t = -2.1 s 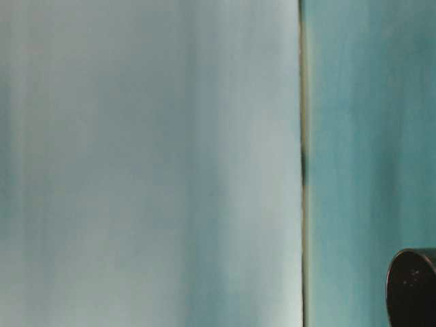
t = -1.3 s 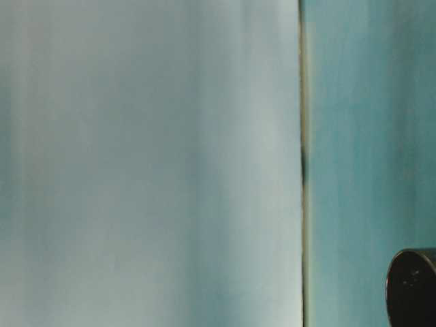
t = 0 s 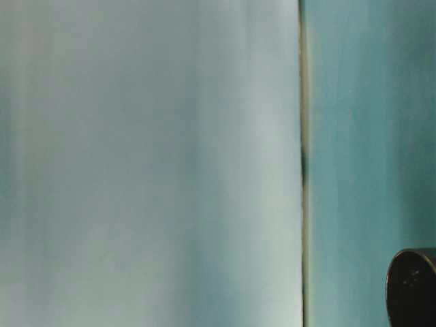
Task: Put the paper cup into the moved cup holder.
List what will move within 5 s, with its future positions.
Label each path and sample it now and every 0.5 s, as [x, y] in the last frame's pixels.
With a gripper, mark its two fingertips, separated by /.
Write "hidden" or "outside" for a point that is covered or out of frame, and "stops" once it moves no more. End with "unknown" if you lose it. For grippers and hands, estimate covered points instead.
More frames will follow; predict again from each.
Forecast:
black metal cup holder with handle: [417, 292] [417, 292] [417, 292] [417, 292] [417, 292] [399, 249] [380, 206] [367, 163] [382, 128] [393, 113] [399, 134]
left gripper: outside outside outside outside outside outside outside [313, 202]/[324, 207] [344, 170]/[354, 174] [371, 158]/[382, 162] [394, 183]/[407, 187]

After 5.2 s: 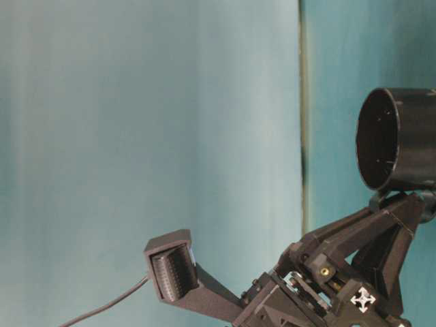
white paper cup: hidden hidden hidden hidden hidden hidden hidden hidden [253, 47] [287, 117] [333, 136]
left gripper: [405, 195]/[419, 198] [394, 205]/[420, 211] [384, 216]/[422, 224] [369, 244]/[408, 259] [353, 280]/[386, 304] [347, 300]/[375, 324] stops
right gripper: outside outside outside outside outside outside outside outside outside [257, 104]/[255, 95] [305, 122]/[302, 114]

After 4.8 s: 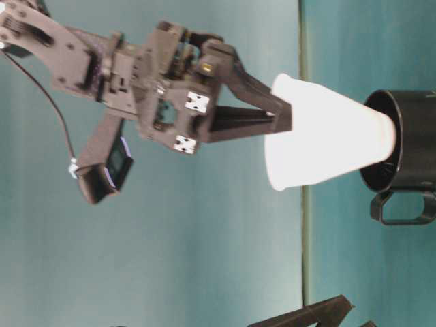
white paper cup: [323, 134] [346, 140] [358, 142] [362, 141] [366, 140] stops
left gripper: [348, 300]/[375, 324] [348, 300]/[375, 324] [348, 300]/[375, 324] [348, 300]/[375, 324] [348, 300]/[375, 324] [349, 301]/[375, 325] [343, 302]/[368, 326] [334, 303]/[356, 326] [328, 306]/[348, 326] stops
right gripper: [291, 118]/[288, 110] [324, 127]/[320, 119] [339, 133]/[332, 119] [343, 138]/[331, 115] [347, 142]/[331, 111] [334, 130]/[321, 101] [315, 97]/[303, 72] [294, 50]/[282, 32] [269, 20]/[260, 8] [249, 8]/[244, 0] [247, 7]/[242, 0]

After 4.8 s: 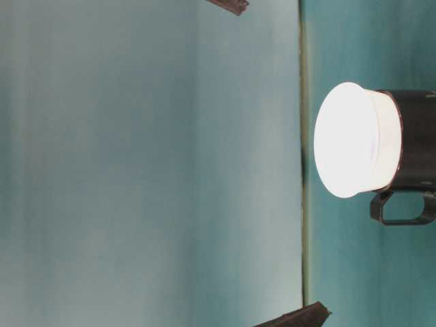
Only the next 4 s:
left gripper: [326, 308]/[345, 326] [326, 308]/[345, 326] [327, 309]/[346, 326] [328, 311]/[347, 326] [328, 311]/[347, 326] [333, 315]/[351, 326] stops

